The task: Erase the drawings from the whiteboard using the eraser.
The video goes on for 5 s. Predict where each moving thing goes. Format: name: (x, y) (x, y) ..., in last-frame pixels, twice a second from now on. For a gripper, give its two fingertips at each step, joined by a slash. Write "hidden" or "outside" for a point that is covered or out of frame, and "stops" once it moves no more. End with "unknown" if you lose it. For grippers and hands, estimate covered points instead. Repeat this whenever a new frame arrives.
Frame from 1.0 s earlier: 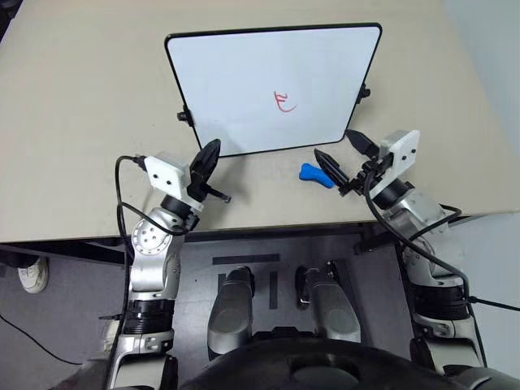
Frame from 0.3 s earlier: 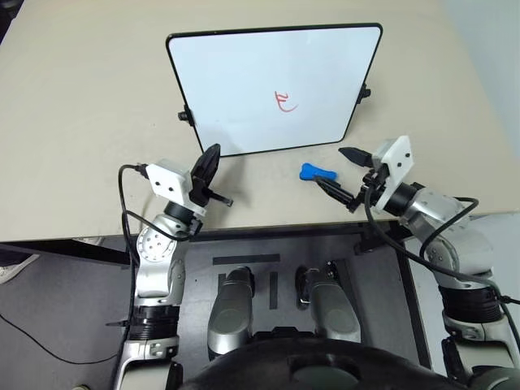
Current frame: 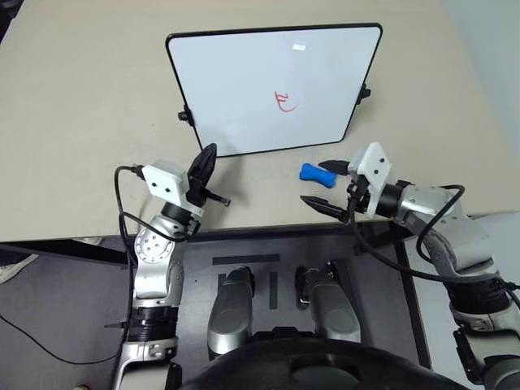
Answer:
blue bone-shaped eraser: (318, 175) (319, 171) (321, 168) (317, 171) (297, 121) (290, 100) (287, 105) (293, 92) (298, 108) (308, 132) (321, 162)
right gripper: (300, 197)/(318, 164) (304, 200)/(321, 169) (306, 191)/(323, 163) (310, 175)/(315, 170) (294, 129)/(298, 122) (286, 108)/(288, 101) (284, 112)/(286, 106) (289, 100)/(292, 94) (294, 115)/(297, 109) (304, 138)/(307, 133) (316, 173)/(321, 156)

